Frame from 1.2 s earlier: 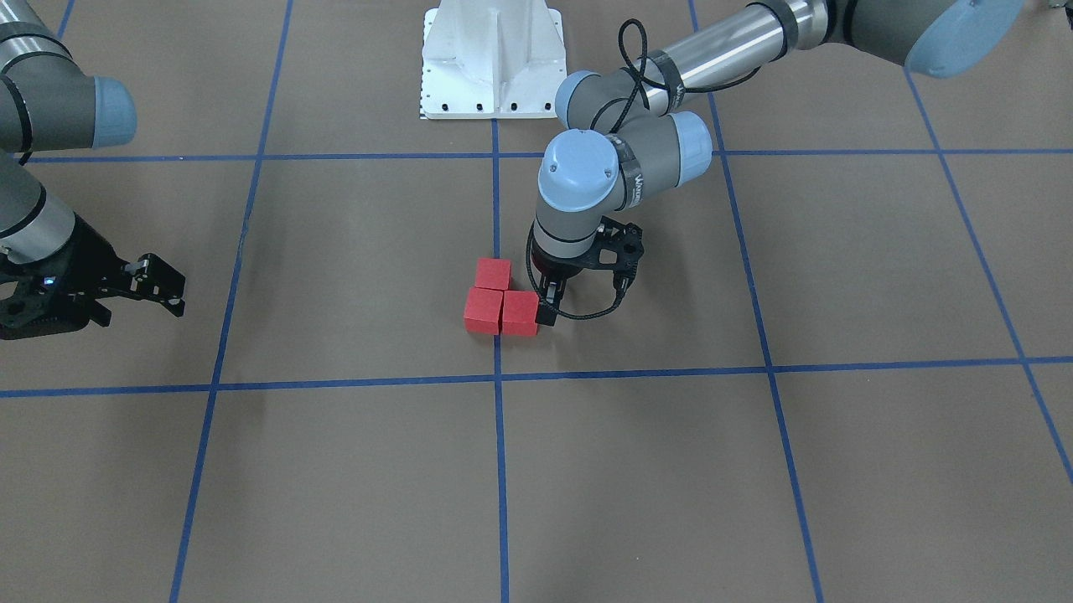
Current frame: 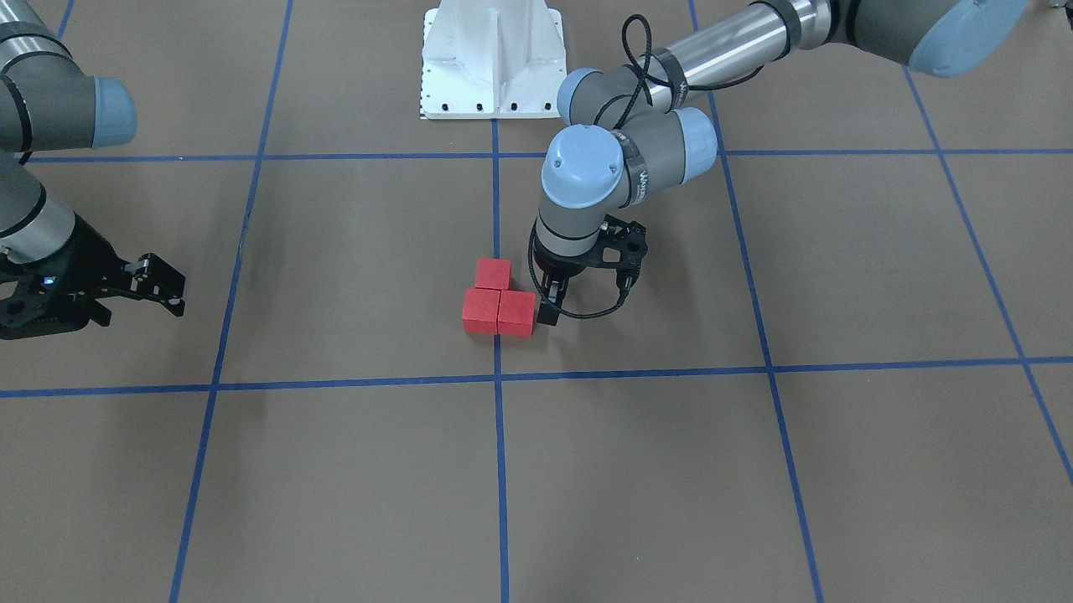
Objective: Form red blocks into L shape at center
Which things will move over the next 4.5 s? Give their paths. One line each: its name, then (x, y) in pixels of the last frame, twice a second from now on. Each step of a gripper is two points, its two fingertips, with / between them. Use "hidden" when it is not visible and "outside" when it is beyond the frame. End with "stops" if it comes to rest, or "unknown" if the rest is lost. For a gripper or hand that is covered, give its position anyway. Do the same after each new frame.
robot's left gripper: (567, 263)/(555, 313) (667, 224)/(648, 270) (859, 196)/(828, 232) (1043, 181)/(997, 202) outside outside stops
robot's right gripper: (181, 312)/(112, 321) (179, 311)/(111, 320) (110, 309)/(38, 316) outside outside outside stops

